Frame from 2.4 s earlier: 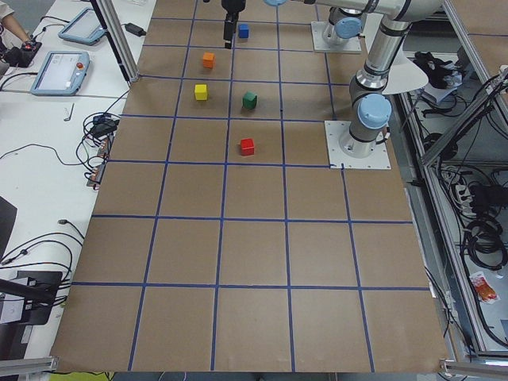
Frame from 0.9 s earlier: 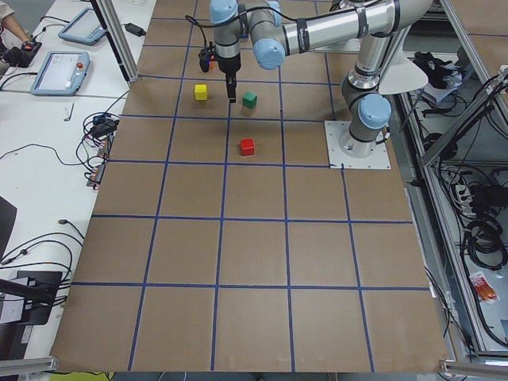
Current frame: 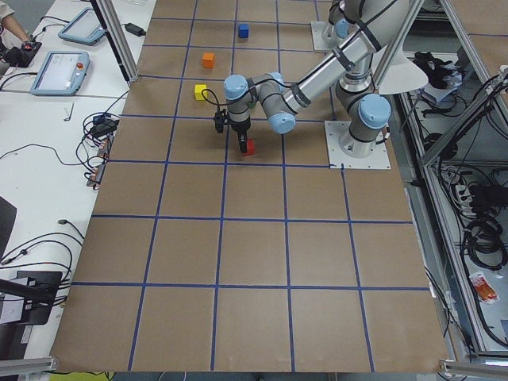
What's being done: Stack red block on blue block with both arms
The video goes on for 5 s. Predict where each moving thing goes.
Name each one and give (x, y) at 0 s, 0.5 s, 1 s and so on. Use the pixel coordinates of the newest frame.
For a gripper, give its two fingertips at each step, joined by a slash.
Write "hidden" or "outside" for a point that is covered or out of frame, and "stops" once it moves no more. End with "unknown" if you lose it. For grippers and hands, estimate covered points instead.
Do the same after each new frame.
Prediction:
red block: (247, 147) (246, 144) (241, 105) (235, 64) (237, 68) (238, 72) (236, 77) stops
robot's left gripper: (245, 152)/(244, 135) (245, 149)/(245, 138) (229, 113)/(232, 103) (232, 69)/(236, 61) (237, 68)/(241, 61) (235, 79)/(239, 72) (227, 78)/(232, 66) (211, 65)/(216, 51) (211, 56)/(218, 41) (221, 54)/(227, 39) (227, 55)/(232, 40)
robot's right gripper: outside outside outside outside outside outside outside outside (244, 1)/outside (232, 29)/(235, 18) (232, 56)/(235, 45)

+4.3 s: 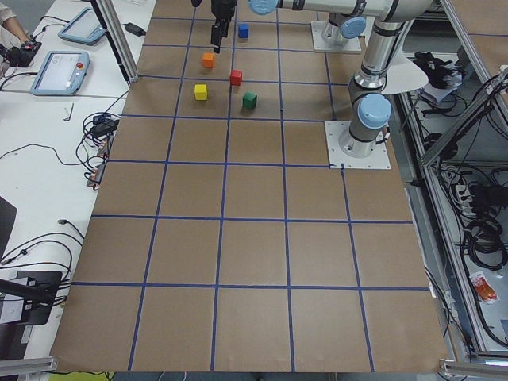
red block: (236, 78) (236, 78) (236, 78) (236, 78) (236, 78) (234, 72) (231, 62) hidden hidden hidden (241, 23)
robot's left gripper: (217, 53)/(225, 39) (226, 55)/(231, 40) stops
robot's right gripper: (235, 17)/(238, 7) (231, 47)/(233, 36) (234, 67)/(237, 56) (236, 77)/(240, 67) (237, 81)/(241, 71) (237, 80)/(240, 74) (231, 56)/(234, 50) (235, 18)/(237, 12) (242, 9)/(242, 4) (244, 18)/(244, 13) (245, 24)/(245, 19)

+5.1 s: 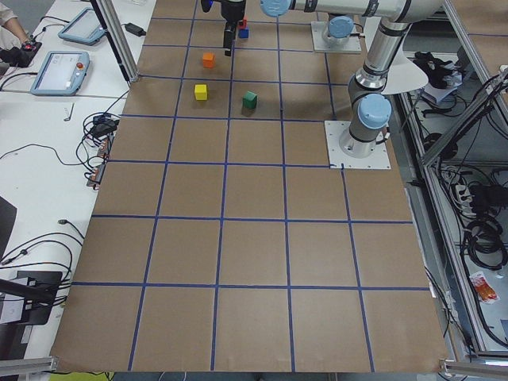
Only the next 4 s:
robot's right gripper: (245, 25)/(245, 19) (247, 25)/(245, 19) (246, 25)/(244, 20) (246, 26)/(244, 20) (246, 25)/(244, 15) (246, 13)/(244, 3) outside outside outside

